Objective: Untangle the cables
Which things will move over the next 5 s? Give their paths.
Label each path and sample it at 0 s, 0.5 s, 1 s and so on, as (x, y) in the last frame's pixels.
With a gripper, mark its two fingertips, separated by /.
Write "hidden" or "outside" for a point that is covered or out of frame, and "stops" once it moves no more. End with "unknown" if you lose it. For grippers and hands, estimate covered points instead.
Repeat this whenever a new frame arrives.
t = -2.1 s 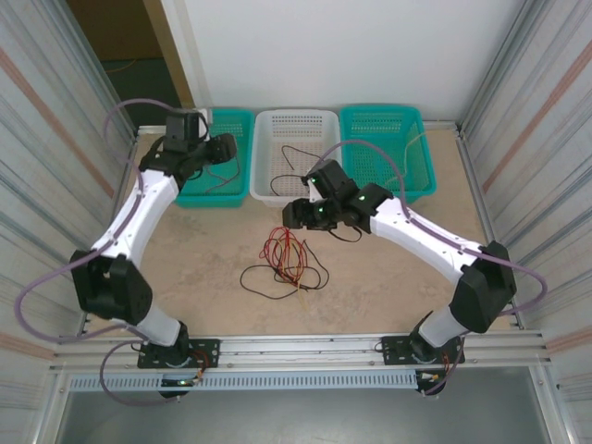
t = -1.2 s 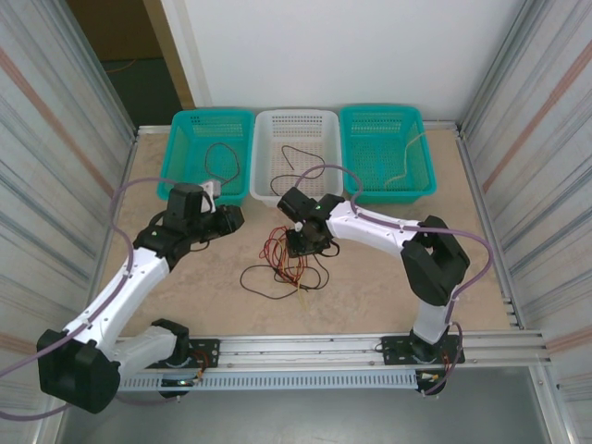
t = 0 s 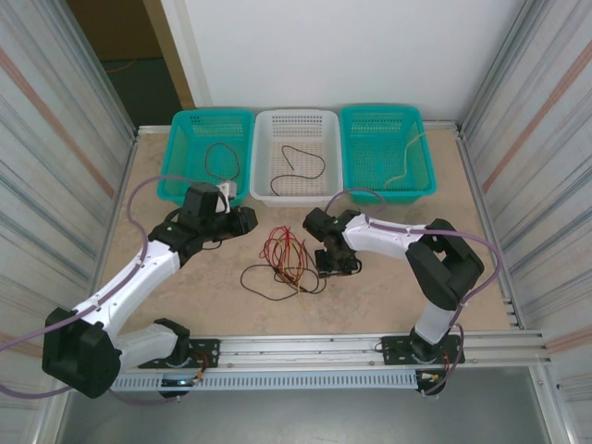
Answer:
black cable: (302, 269) (302, 269) (304, 268) (311, 235) (313, 196) (314, 184) (315, 182) (315, 182) (318, 181) (306, 182) (291, 182)
black cable: (296, 276) (296, 276) (296, 276) (297, 253) stops
black cable: (270, 281) (270, 281) (270, 281) (277, 274) (283, 274) stops
red cable: (282, 252) (282, 252) (282, 252) (290, 243) (301, 240) stops
red cable: (287, 257) (287, 257) (287, 257) (291, 247) (302, 244) stops
yellow cable: (292, 269) (292, 269) (292, 269) (301, 249) (314, 243) stops
robot's left gripper: (250, 220)/(257, 218) (254, 221)/(261, 219) (255, 218)/(262, 216) (271, 208)/(281, 207) (314, 197)/(326, 205) (311, 195)/(320, 202) (306, 204)/(319, 215) (306, 205)/(314, 213) (302, 200)/(303, 201) (264, 157)/(264, 157) (270, 159)/(271, 159)
robot's right gripper: (326, 275)/(337, 274) (322, 278)/(332, 276) (325, 277)/(325, 277) (329, 225)/(330, 225) (336, 169)/(337, 169) (337, 158)/(337, 158) (339, 157)/(339, 157) (338, 157)/(338, 157) (345, 156)/(346, 156) (339, 194)/(349, 200) (294, 189)/(316, 184)

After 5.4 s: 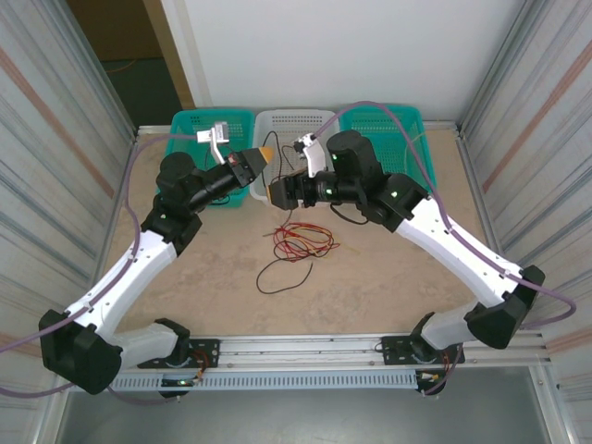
black cable: (279, 182) (280, 186) (277, 196) (309, 134) (300, 155) (294, 168) stops
black cable: (300, 250) (300, 250) (300, 250) (300, 250) (300, 250) (300, 250) (300, 250) (301, 250) (303, 242) (302, 224) (301, 205)
robot's left gripper: (272, 153)/(272, 152) (272, 151)/(272, 151) (263, 154)/(271, 151) (227, 178)/(246, 173) (227, 192)/(246, 186) (234, 199)/(251, 193) (251, 206)/(266, 202) (250, 208)/(265, 204) (258, 208)/(273, 205) (278, 214)/(296, 215) (288, 204)/(305, 211)
robot's right gripper: (268, 190)/(285, 181) (259, 187)/(268, 182) (268, 183)/(268, 183) (304, 107)/(305, 107) (295, 122)/(307, 123) (303, 180)/(320, 178) (323, 238)/(336, 240) (330, 244)/(330, 244) (324, 231)/(324, 231) (321, 213)/(321, 213) (328, 177)/(328, 177)

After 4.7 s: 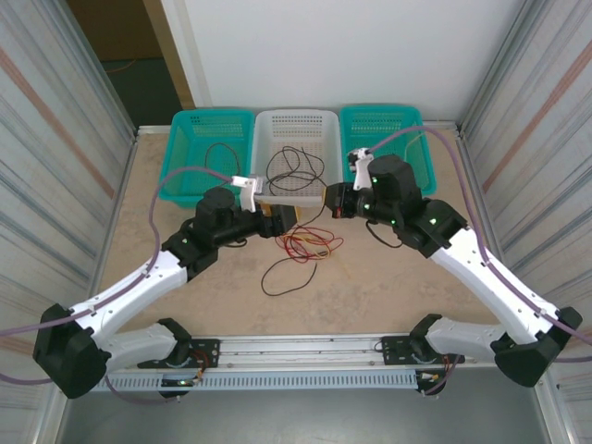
black cable: (302, 215) (301, 198) (304, 193) (312, 197) (306, 197) (297, 168) (289, 140) (292, 151) (297, 173) stops
robot's left gripper: (283, 209)/(300, 212) (297, 197)/(311, 206) (311, 203)/(314, 206) (319, 216)/(319, 217) (309, 222)/(309, 222) (300, 204)/(300, 204) (294, 138)/(295, 139) (291, 146)/(307, 144) (277, 165)/(291, 164) (274, 211)/(287, 213) (273, 210)/(286, 212)
robot's right gripper: (325, 192)/(325, 192) (326, 171)/(326, 171) (331, 160)/(331, 160) (337, 173)/(340, 177) (332, 177)/(353, 182) (338, 190)/(358, 195) (344, 207)/(363, 214) (344, 210)/(363, 216) (331, 233)/(347, 237) (323, 237)/(335, 239) (327, 236)/(328, 236)

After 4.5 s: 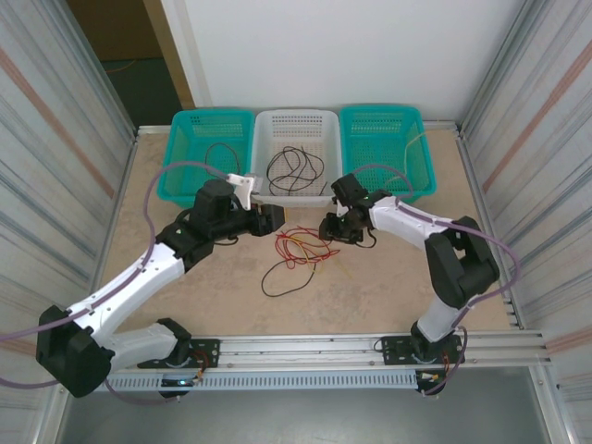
black cable: (288, 277) (288, 277) (288, 276) (289, 275) (289, 276) (289, 276) (289, 275) (290, 273) (298, 269) stops
red cable: (304, 244) (305, 242) (306, 235) (308, 228) (301, 250) (298, 250) (299, 248) (310, 240) (339, 237) (344, 240) (344, 240)
red cable: (304, 250) (306, 251) (308, 248) (311, 244) (296, 262) (295, 262) (297, 260) (311, 254) (337, 250) stops
yellow cable: (314, 252) (314, 251) (315, 246) (315, 241) (304, 254) (302, 254) (304, 253) (316, 248) (339, 246) stops
robot's left gripper: (274, 211)/(287, 213) (273, 210)/(286, 212) (272, 203)/(290, 207) (277, 198)/(295, 205) (278, 202)/(294, 208) (273, 212)/(288, 216) (272, 212)/(286, 215) (272, 212)/(286, 216) (264, 241)/(279, 242) (271, 263)/(282, 266) (277, 265)/(279, 266)
robot's right gripper: (323, 237)/(335, 239) (327, 237)/(328, 237) (325, 210)/(326, 210) (322, 201)/(322, 201) (303, 224)/(319, 218) (329, 235)/(345, 235) (331, 240)/(332, 240) (344, 213)/(345, 213) (379, 222)/(380, 222) (376, 219)/(388, 225) (377, 213)/(388, 219)

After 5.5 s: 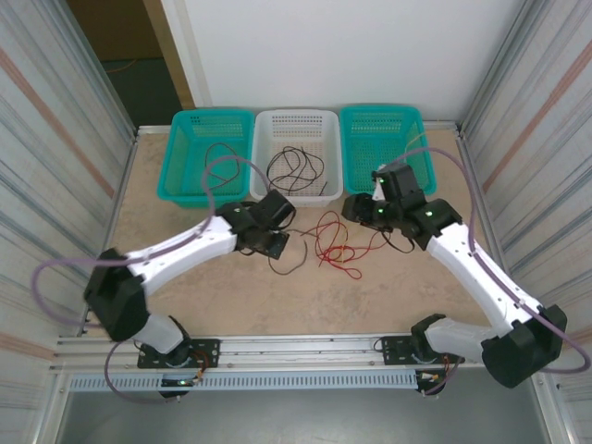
black cable: (288, 250) (281, 203) (277, 184) (273, 183) (277, 176) (288, 161) (299, 147) (299, 155) (293, 172) stops
robot's left gripper: (273, 245)/(274, 245) (257, 204)/(257, 205) (251, 191)/(251, 191) (248, 188)/(248, 188) (225, 206)/(243, 200) (232, 199)/(251, 195) (246, 202)/(263, 201) (241, 218)/(259, 216) (230, 225)/(250, 221) (222, 229)/(244, 224) (241, 214)/(260, 209)
robot's right gripper: (345, 209)/(360, 214) (305, 208)/(322, 210) (293, 196)/(307, 202) (294, 194)/(296, 195) (311, 157)/(312, 158) (318, 145)/(318, 146) (319, 112)/(319, 112) (315, 114)/(319, 116) (320, 139)/(336, 148) (329, 143)/(348, 149) (336, 189)/(358, 191)

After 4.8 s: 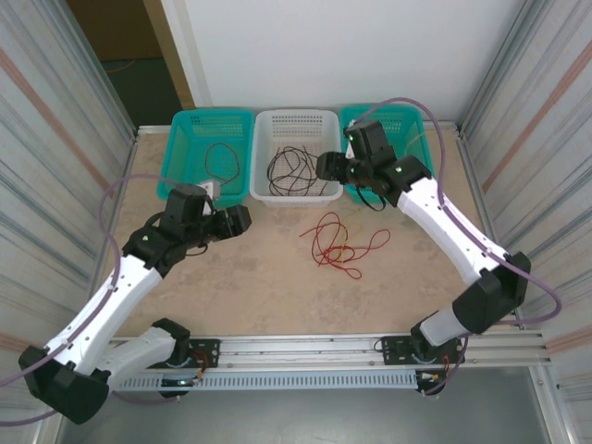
red cable: (344, 240) (344, 240) (344, 240) (343, 240) (343, 241) (342, 242) (342, 242) (340, 241) (331, 237) (326, 241) (328, 246)
red cable: (336, 253) (336, 253) (336, 253) (335, 254) (334, 255) (334, 256) (333, 256) (332, 255) (323, 252) (307, 251) (302, 259)
yellow cable: (339, 251) (339, 251) (339, 251) (339, 251) (339, 251) (339, 251) (339, 250) (338, 248) (330, 228) (372, 185) (367, 174)
robot's left gripper: (227, 221)/(248, 216) (248, 216)/(265, 211) (249, 221)/(264, 215) (259, 224)/(273, 219) (275, 224)/(291, 220) (283, 231)/(300, 227) (289, 241)/(308, 238) (298, 242)/(316, 239) (311, 241)/(312, 241) (289, 252)/(290, 252) (281, 254)/(295, 253)
robot's right gripper: (322, 166)/(344, 169) (359, 218)/(377, 222) (327, 238)/(338, 239) (332, 235)/(339, 236) (342, 250)/(346, 250) (342, 245)/(347, 246) (343, 241)/(352, 244) (340, 240)/(340, 240) (337, 225)/(338, 225) (383, 180)/(383, 180) (391, 169)/(391, 169)

